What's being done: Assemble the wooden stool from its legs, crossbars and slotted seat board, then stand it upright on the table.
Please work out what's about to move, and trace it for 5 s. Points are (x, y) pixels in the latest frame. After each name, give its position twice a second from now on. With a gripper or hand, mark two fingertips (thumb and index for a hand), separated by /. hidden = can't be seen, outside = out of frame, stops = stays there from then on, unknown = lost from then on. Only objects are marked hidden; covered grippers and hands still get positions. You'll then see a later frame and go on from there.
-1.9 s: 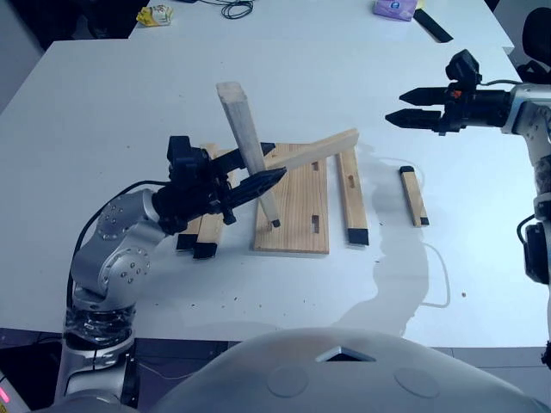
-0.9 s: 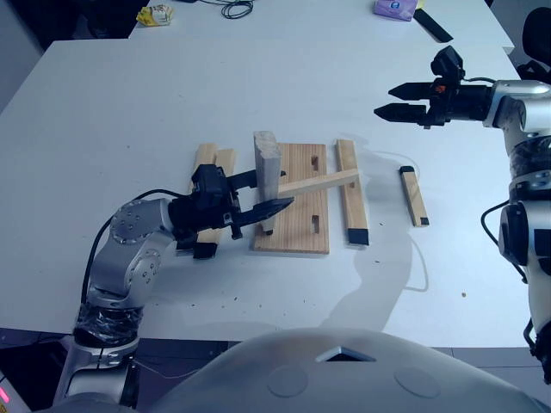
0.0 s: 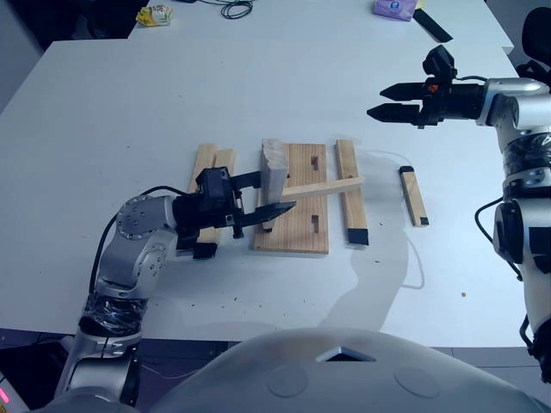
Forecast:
slotted wooden stool leg: (273, 183) (273, 184) (272, 188) (271, 187) (271, 186) (270, 184) (278, 198) (251, 229) (220, 203) (223, 186) (238, 194)
long wooden crossbar: (322, 188) (324, 185) (324, 182) (321, 178) (318, 173) (314, 169) (318, 174) (300, 188) (269, 180) (277, 171) (288, 178)
slotted wooden seat board: (293, 197) (296, 200) (297, 199) (293, 196) (288, 193) (282, 190) (284, 194) (282, 194) (257, 196) (267, 189) (269, 187)
slotted wooden stool leg: (214, 203) (214, 203) (214, 203) (213, 203) (212, 203) (211, 203) (211, 203) (209, 203) (199, 201) stops
slotted wooden stool leg: (197, 196) (197, 196) (197, 196) (196, 196) (194, 197) (193, 197) (193, 197) (189, 198) (176, 200) stops
left gripper: (296, 203)/(289, 176) (301, 199)/(291, 174) (303, 200)/(290, 176) (302, 198)/(287, 175) (301, 194)/(284, 173) (300, 191)/(281, 171) (307, 200)/(277, 186) (292, 221)/(271, 203) (257, 208)/(241, 189) (261, 197)/(249, 177) (272, 204)/(259, 183)
right gripper: (367, 112)/(380, 93) (363, 116)/(376, 97) (361, 120)/(373, 101) (359, 122)/(371, 103) (357, 124)/(369, 106) (355, 127)/(367, 108) (356, 120)/(368, 102) (348, 125)/(361, 108) (344, 144)/(359, 132) (344, 149)/(362, 140) (348, 151)/(367, 145)

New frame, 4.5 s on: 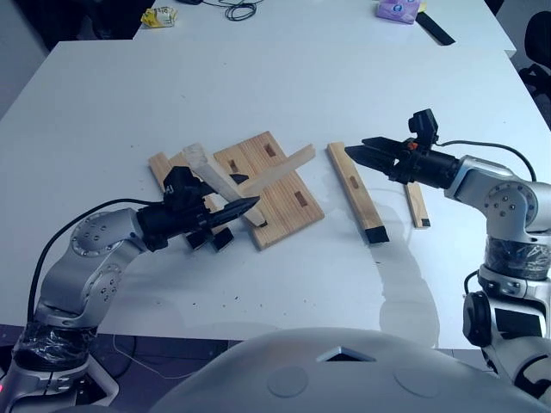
slotted wooden stool leg: (223, 186) (238, 194) (236, 193) (242, 181) (237, 171) (236, 172) (236, 172) (234, 171) (230, 169) (226, 167) (212, 169)
long wooden crossbar: (277, 171) (288, 178) (288, 176) (292, 167) (286, 158) (286, 159) (286, 159) (284, 159) (281, 158) (278, 158) (268, 167)
slotted wooden seat board: (267, 189) (269, 187) (270, 185) (275, 177) (273, 171) stops
slotted wooden stool leg: (177, 200) (177, 200) (177, 200) (177, 200) (177, 200) (155, 209) (149, 211) stops
left gripper: (261, 197)/(249, 177) (272, 204)/(259, 183) (272, 202)/(258, 182) (276, 193)/(263, 172) (269, 184)/(258, 164) (253, 210)/(237, 185) (245, 197)/(221, 174) (235, 183)/(206, 163) (235, 181)/(207, 158) (235, 179)/(208, 154) (228, 184)/(212, 146)
right gripper: (344, 149)/(362, 140) (348, 151)/(367, 145) (345, 154)/(364, 149) (341, 153)/(359, 148) (339, 153)/(358, 149) (339, 157)/(358, 152) (319, 178)/(341, 159) (315, 170)/(338, 149) (312, 172)/(334, 151) (308, 174)/(331, 152) (305, 188)/(327, 163)
human hand: outside (488, 2)/(505, 18) (467, 21)/(490, 34) (467, 21)/(490, 34) (465, 21)/(488, 33) stops

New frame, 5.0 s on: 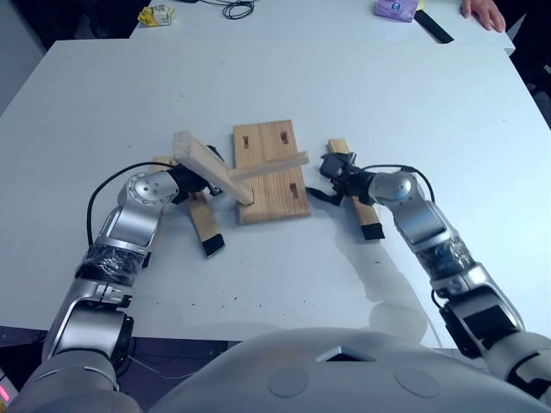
slotted wooden stool leg: (212, 169) (230, 188) (226, 177) stops
long wooden crossbar: (268, 167) (288, 182) stops
slotted wooden seat board: (269, 171) (284, 182) stops
slotted wooden stool leg: (196, 203) (196, 203) (195, 203) (195, 203) (195, 203) (194, 203) (189, 204) (176, 185) (146, 100) (190, 52) (214, 47)
left gripper: (228, 184)/(212, 146) (245, 206)/(220, 176) (237, 194)/(212, 167) (204, 166)/(164, 163) (206, 177)/(162, 176) (215, 196)/(174, 192) (200, 194)/(172, 190) (187, 175)/(163, 175) (159, 96)/(131, 105) (208, 16)/(171, 8) (235, 34)/(204, 12)
right gripper: (305, 188)/(327, 163) (323, 196)/(343, 169) (319, 188)/(338, 157) (339, 125)/(371, 102) (346, 108)/(381, 88) (350, 102)/(385, 84) (345, 101)/(379, 83) (342, 92)/(377, 75) (341, 51)/(376, 33) (265, 0)/(294, 0) (248, 0)/(276, 0)

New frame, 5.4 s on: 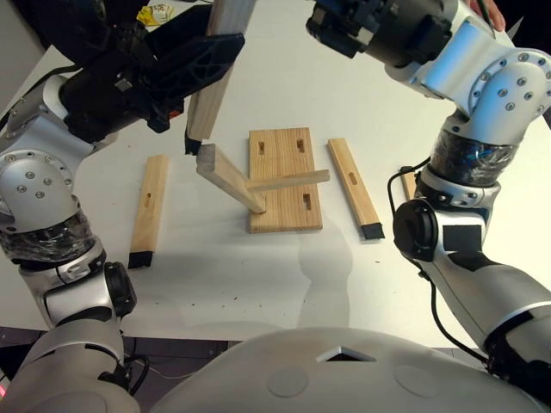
slotted wooden stool leg: (229, 178) (229, 178) (243, 179) (248, 181) (248, 181) (248, 181) (248, 181) (250, 180) (264, 177) (273, 176) (270, 170)
long wooden crossbar: (288, 180) (288, 180) (298, 179) (304, 176) (304, 176) (304, 176) (304, 176) (305, 175) (315, 169) (322, 165) (319, 160)
slotted wooden seat board: (283, 179) (283, 179) (286, 179) (288, 178) (288, 178) (288, 178) (288, 178) (288, 178) (292, 175) (294, 174) (294, 170)
slotted wooden stool leg: (222, 41) (224, 45) (238, 48) (236, 46) (277, 41) (318, 36) (349, 63) (356, 81) (356, 70) (351, 70) (348, 72)
left gripper: (244, 35)/(213, 6) (243, 42)/(214, 9) (256, 49)/(227, 16) (253, 46)/(234, 0) (232, 85)/(210, 47) (211, 125)/(185, 95) (225, 183)/(200, 162) (261, 213)/(236, 198) (276, 216)/(252, 200) (292, 214)/(268, 196) (295, 204)/(273, 186)
right gripper: (237, 0)/(263, 0) (231, 0)/(256, 0) (236, 0)/(261, 0) (237, 0)/(262, 0) (267, 7)/(289, 0) (298, 13)/(315, 0) (324, 57)/(335, 38) (331, 83)/(340, 63) (331, 67)/(342, 48) (326, 66)/(339, 48) (324, 68)/(336, 50)

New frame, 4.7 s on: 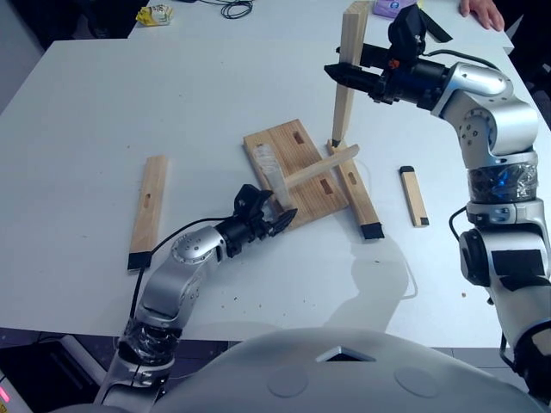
slotted wooden stool leg: (273, 176) (268, 165) (261, 161) (255, 157) (278, 152) (274, 147) (256, 141) (228, 145) (207, 176) (206, 167) (206, 159)
long wooden crossbar: (322, 165) (318, 157) (312, 154) (306, 152) (323, 144) (320, 141) (306, 139) (282, 148) (267, 185) (263, 179) (262, 175)
slotted wooden seat board: (294, 174) (294, 167) (292, 164) (291, 161) (296, 157) (295, 154) (290, 152) (280, 157) (272, 185) (277, 182) (279, 180)
slotted wooden stool leg: (348, 71) (348, 72) (349, 75) (350, 77) (350, 79) (347, 80) (348, 79) (358, 80) (353, 120) (361, 138) (345, 157)
left gripper: (298, 209)/(274, 192) (294, 200)/(273, 182) (281, 203)/(269, 193) (269, 206)/(265, 205) (284, 188)/(281, 186) (290, 191)/(287, 188) (285, 184)/(282, 181) (263, 190)/(260, 185) (248, 221)/(244, 218) (243, 210)/(240, 207) (235, 195)/(231, 192)
right gripper: (324, 68)/(336, 50) (324, 68)/(337, 51) (325, 70)/(337, 53) (325, 72)/(338, 55) (326, 74)/(339, 57) (324, 74)/(337, 58) (325, 73)/(339, 57) (335, 71)/(350, 57) (329, 116)/(337, 98) (334, 139)/(341, 117) (318, 158)/(327, 135)

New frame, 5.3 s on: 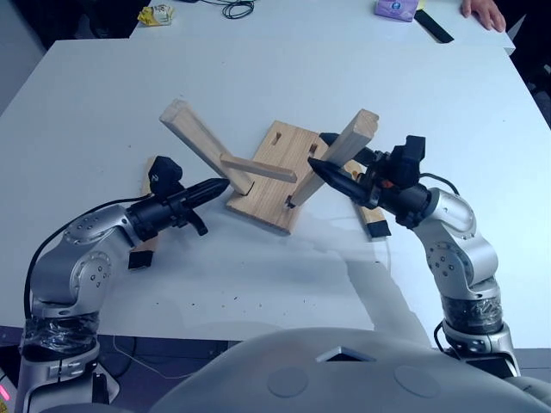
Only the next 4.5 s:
slotted wooden stool leg: (206, 147) (204, 139) (202, 130) (200, 122) (213, 140) (211, 160) (210, 164) stops
long wooden crossbar: (259, 168) (255, 158) (252, 148) (248, 139) (265, 156) (267, 174) stops
slotted wooden seat board: (281, 176) (278, 168) (274, 160) (271, 152) (283, 165) (281, 177) (279, 178) (277, 176) (274, 175) (274, 173)
slotted wooden stool leg: (334, 158) (329, 162) (325, 166) (320, 169) (335, 171) (334, 176) (328, 172) (324, 165) stops
left gripper: (230, 181)/(226, 179) (225, 184)/(222, 182) (220, 186)/(217, 185) (215, 189)/(213, 188) (212, 199)/(209, 197) (210, 203)/(207, 201) (210, 200)/(207, 198) (210, 196)/(207, 194) (208, 173)/(204, 171) (210, 166)/(205, 163)
right gripper: (307, 159)/(319, 135) (303, 162)/(317, 139) (299, 164)/(314, 144) (294, 167)/(312, 148) (308, 176)/(321, 153) (308, 188)/(315, 162) (304, 184)/(309, 159) (300, 177)/(304, 153) (298, 182)/(300, 157) (298, 179)/(299, 154)

